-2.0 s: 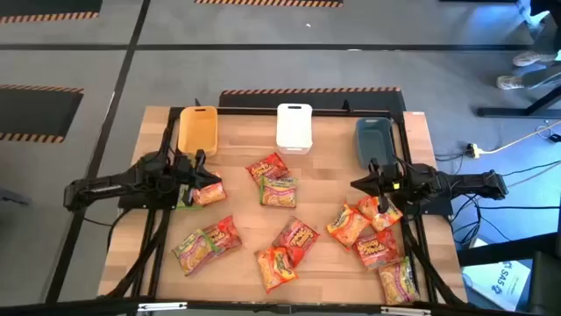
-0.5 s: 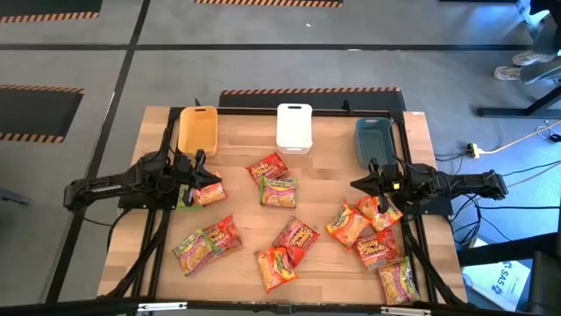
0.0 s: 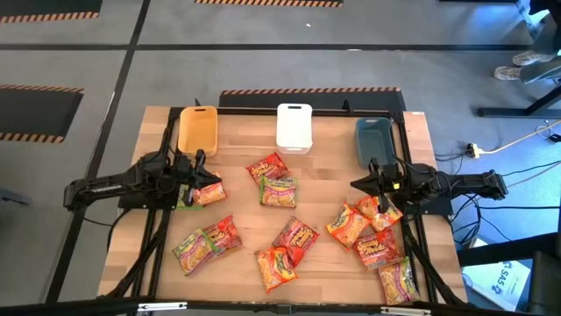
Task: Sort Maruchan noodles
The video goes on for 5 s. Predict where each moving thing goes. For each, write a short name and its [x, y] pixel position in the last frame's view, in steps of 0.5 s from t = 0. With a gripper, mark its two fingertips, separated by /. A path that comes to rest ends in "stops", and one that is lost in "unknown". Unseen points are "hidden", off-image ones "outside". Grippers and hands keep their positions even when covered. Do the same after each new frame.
robot's left gripper: [221, 181]/[221, 181] [220, 170]/[220, 170] [222, 163]/[222, 163] [231, 162]/[231, 162] [243, 161]/[243, 161] [266, 161]/[266, 162] [284, 167]/[284, 176] [287, 170]/[289, 181] [279, 178]/[281, 187] [278, 189]/[278, 194] [281, 188]/[281, 188]
robot's right gripper: [351, 185]/[351, 185] [351, 184]/[351, 184] [351, 174]/[351, 174] [346, 174]/[346, 174] [346, 173]/[346, 173] [347, 172]/[347, 172] [347, 170]/[347, 170] [346, 177]/[348, 167] stops

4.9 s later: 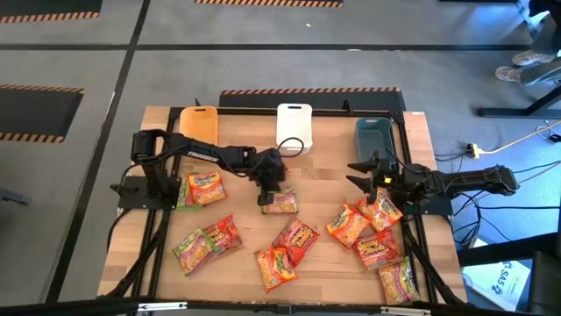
green and purple noodle packet: [279, 200] [285, 185] [290, 186] [295, 185] [295, 183] [294, 183] [292, 189] [291, 183] [290, 173] [289, 163] [293, 146]
robot's left gripper: [280, 190]/[280, 191] [284, 183]/[284, 183] [289, 181]/[289, 181] [294, 180]/[294, 180] [294, 180]/[294, 182] [290, 172]/[290, 180] [289, 167]/[290, 180] [288, 168]/[288, 182] [284, 159]/[283, 173] [282, 160]/[281, 172] [281, 157]/[280, 163]
robot's right gripper: [346, 176]/[348, 167] [337, 181]/[338, 172] [316, 194]/[317, 179] [294, 198]/[295, 183] [290, 191]/[291, 186] [292, 190]/[293, 184] [292, 196]/[292, 191] [291, 197]/[291, 191] [284, 175]/[285, 169] [282, 173]/[283, 168] [291, 175]/[292, 161]

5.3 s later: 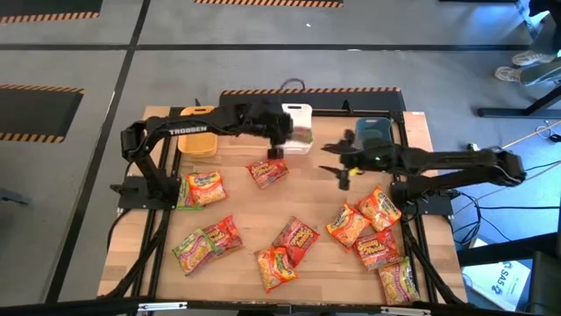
green and purple noodle packet: [295, 135] [297, 103] [295, 107] [293, 108] [291, 109] [289, 114] stops
robot's left gripper: [292, 128]/[292, 134] [296, 103]/[297, 108] [294, 106]/[295, 111] [292, 106]/[292, 111] [290, 107]/[290, 112] [288, 112]/[289, 118] [286, 105]/[289, 114] [285, 102]/[288, 112] [283, 122]/[286, 133] [278, 184]/[277, 196] [278, 214]/[277, 226]
robot's right gripper: [319, 166]/[322, 151] [325, 166]/[328, 152] [325, 167]/[329, 154] [325, 167]/[329, 154] [325, 167]/[329, 154] [325, 168]/[329, 155] [326, 168]/[329, 155] [326, 170]/[329, 157] [326, 173]/[329, 160] [320, 187]/[322, 174] [311, 218]/[310, 204]

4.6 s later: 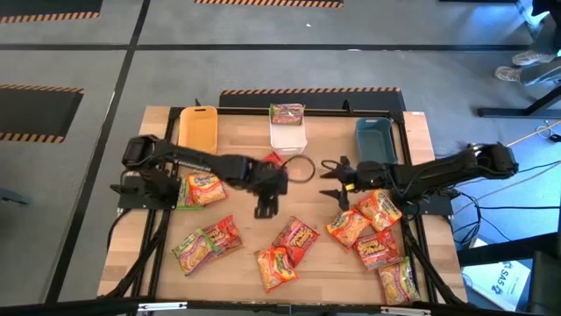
red noodle packet: [295, 241] [294, 236] [294, 232] [292, 224] [290, 216] [290, 215] [289, 214] [289, 213] [288, 213] [288, 212] [304, 197]
robot's left gripper: [276, 192]/[276, 203] [278, 217]/[278, 229] [276, 226]/[276, 237] [278, 233]/[278, 244] [278, 227]/[278, 239] [280, 226]/[282, 237] [280, 225]/[281, 235] [280, 223]/[281, 234] [280, 223]/[282, 233] [278, 226]/[279, 237] [267, 222]/[268, 234]
robot's right gripper: [319, 193]/[320, 180] [312, 230]/[309, 216] [316, 263]/[314, 249] [304, 217]/[306, 203] [308, 214]/[310, 200] [300, 209]/[302, 196] [298, 211]/[301, 201] [290, 217]/[293, 209] [288, 216]/[290, 210] [289, 214]/[289, 210] [305, 197]/[306, 192]

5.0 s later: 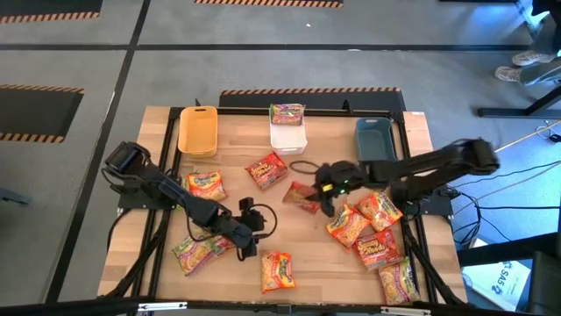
red noodle packet: [304, 197] [338, 162] [373, 128] [365, 132] [360, 137] [360, 148] [356, 137] [363, 131] [372, 134] [367, 136] [358, 130]
teal plastic bin: [375, 142] [375, 142] [375, 142] [369, 142] [365, 143] [364, 147] [359, 149] [361, 142] [367, 138] [370, 139] [363, 139]
robot's left gripper: [267, 222]/[268, 234] [267, 221]/[268, 232] [267, 221]/[268, 232] [263, 221]/[264, 233] [251, 208]/[251, 220] [254, 211]/[254, 222] stops
robot's right gripper: [305, 197]/[306, 192] [345, 151]/[348, 146] [373, 133]/[378, 129] [361, 138]/[364, 134] [362, 138]/[366, 134] [353, 149]/[356, 147] [349, 138]/[352, 133] [349, 131]/[351, 127] [374, 136]/[378, 133] [364, 139]/[368, 137] [347, 127]/[351, 125]

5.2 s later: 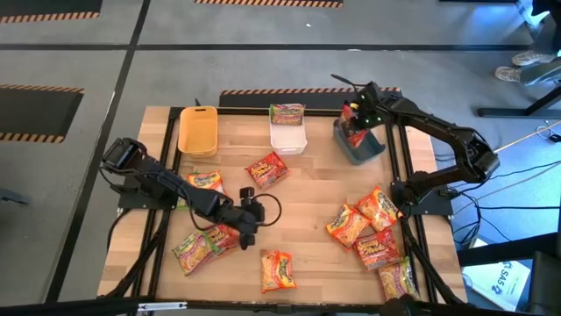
red noodle packet: [354, 126] [357, 124] [358, 128] [358, 135] [351, 143] [350, 144] [353, 138] [359, 132] [361, 129] [357, 133] [349, 140]
teal plastic bin: [359, 140] [359, 140] [359, 140] [357, 142] [349, 150] [337, 158] [339, 151] [346, 142] stops
robot's left gripper: [266, 211]/[266, 223] [298, 172]/[301, 182] [329, 142]/[333, 150] [330, 127]/[335, 135] [330, 123]/[335, 131] [331, 122]/[336, 131] [324, 120]/[328, 130] [289, 112]/[294, 122] [260, 129]/[265, 139] [259, 159]/[262, 169] [257, 174]/[260, 184]
robot's right gripper: [350, 126]/[354, 124] [358, 120]/[362, 117] [358, 126]/[362, 123] [357, 139]/[361, 136] [350, 147]/[353, 144] [347, 144]/[350, 141] [348, 139]/[351, 136] [354, 132]/[359, 129] [356, 131]/[367, 122] [340, 134]/[350, 123] [342, 148]/[351, 136]

